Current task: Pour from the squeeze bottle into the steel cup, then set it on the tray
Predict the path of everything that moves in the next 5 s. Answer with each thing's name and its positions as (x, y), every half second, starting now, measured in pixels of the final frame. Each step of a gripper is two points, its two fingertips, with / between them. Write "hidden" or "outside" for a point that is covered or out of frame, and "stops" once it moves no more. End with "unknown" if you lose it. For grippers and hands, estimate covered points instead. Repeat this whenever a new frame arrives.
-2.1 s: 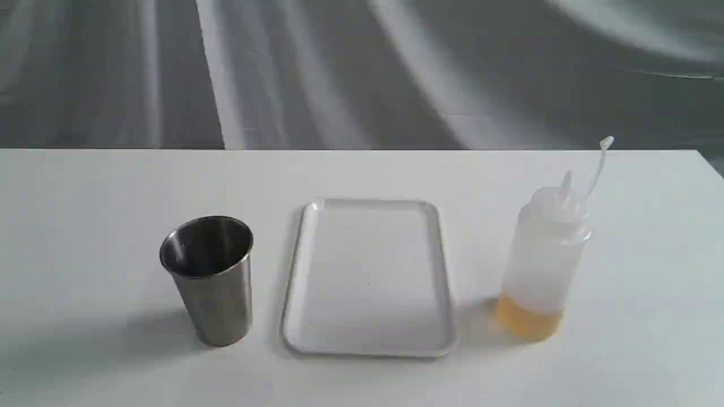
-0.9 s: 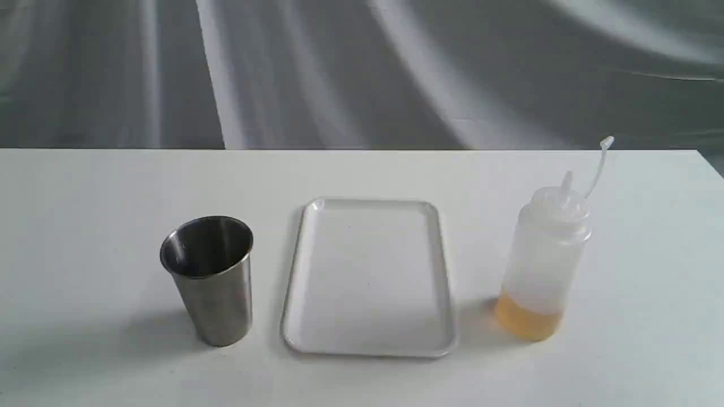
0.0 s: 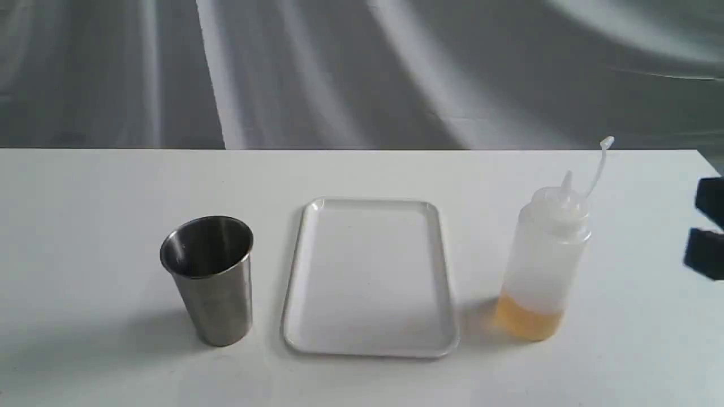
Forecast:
translucent squeeze bottle with amber liquid: (544, 262) (544, 262) (544, 262) (544, 262) (544, 262) (544, 262) (544, 262) (544, 262) (543, 261) (541, 259) (549, 243)
robot's right gripper: (712, 192)/(712, 192) (620, 284)/(620, 284) (579, 331)/(579, 331) (565, 320)/(565, 320) (550, 326)/(581, 318) (525, 329)/(605, 311) (523, 320)/(603, 303) (512, 277)/(591, 262) (498, 267)/(573, 255) (503, 265)/(561, 255) (508, 259)/(563, 249)

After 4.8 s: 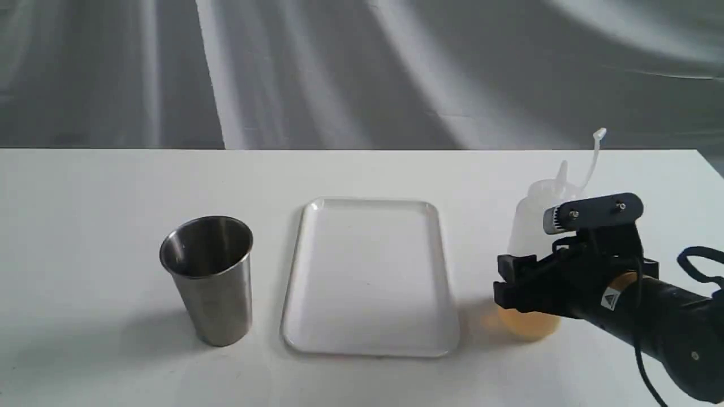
translucent squeeze bottle with amber liquid: (541, 258) (562, 222) (580, 181) (465, 168) (385, 157) (356, 148) (330, 145) (313, 171) (305, 180) (308, 167) (312, 155)
robot's right gripper: (504, 265)/(558, 255) (519, 235)/(577, 223) (538, 203)/(597, 178) (434, 170)/(484, 127) (336, 185)/(377, 135) (309, 190)/(343, 134) (333, 166)/(357, 104) (319, 203)/(332, 140) (317, 213)/(322, 151) (323, 206)/(326, 144) (327, 189)/(325, 126)

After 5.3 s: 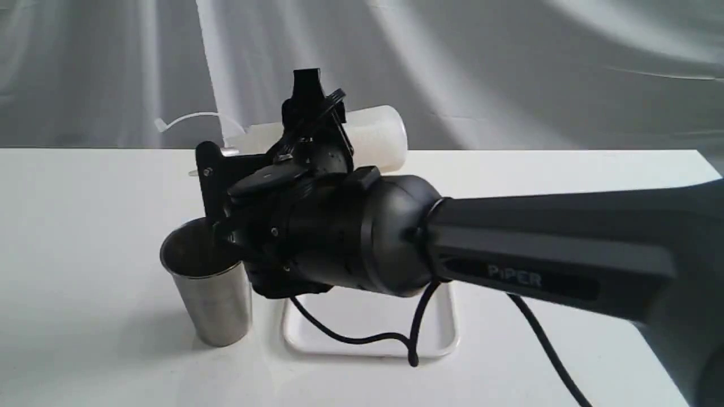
translucent squeeze bottle with amber liquid: (315, 147) (315, 138) (315, 131) (315, 125) (316, 120) (316, 118) (316, 116) (314, 126) (314, 136) (316, 130) (319, 115)
robot's right gripper: (328, 175)/(321, 112) (333, 164)/(315, 102) (337, 152)/(305, 96) (338, 146)/(301, 92) (340, 143)/(298, 93) (338, 137)/(295, 88) (338, 136)/(294, 86) (333, 146)/(304, 89) (325, 163)/(322, 100) (316, 179)/(328, 118) (297, 135)/(343, 85)

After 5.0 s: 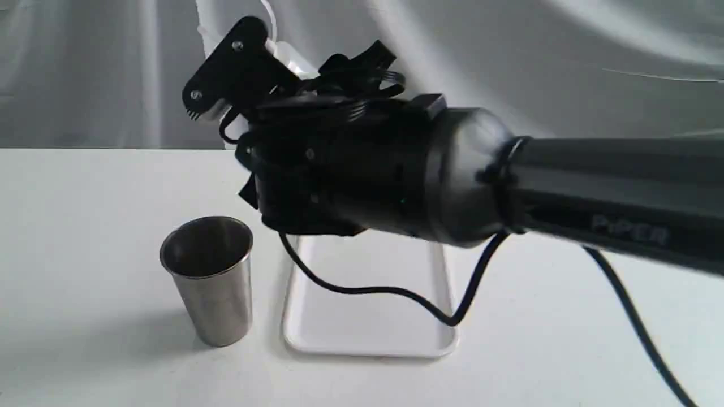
translucent squeeze bottle with amber liquid: (319, 115) (351, 64) (385, 117) (379, 112) (349, 144) (340, 181) (348, 198) (356, 216) (360, 223) stops
robot's right gripper: (297, 135)/(343, 85) (312, 86)/(377, 46) (360, 138)/(428, 118) (326, 123)/(391, 101) (306, 159)/(363, 136) (295, 214)/(345, 188) (325, 217)/(373, 195) (331, 238)/(377, 217) stops

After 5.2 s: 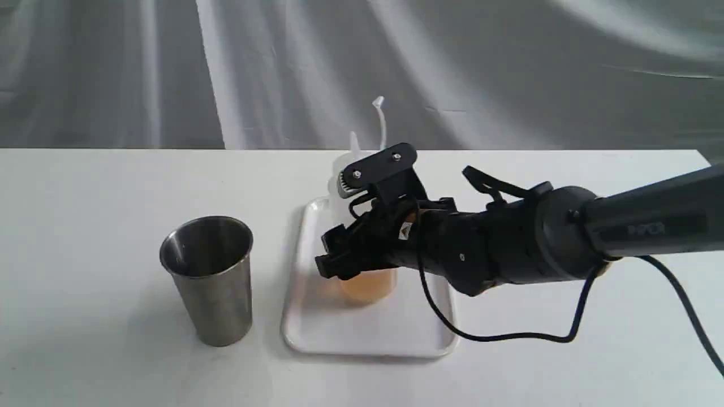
robot's right gripper: (329, 243)/(382, 217) (323, 246)/(389, 213) (349, 246)/(419, 205) (462, 250)/(533, 205) (570, 257)/(570, 257) (573, 261)/(573, 261) outside outside outside stops

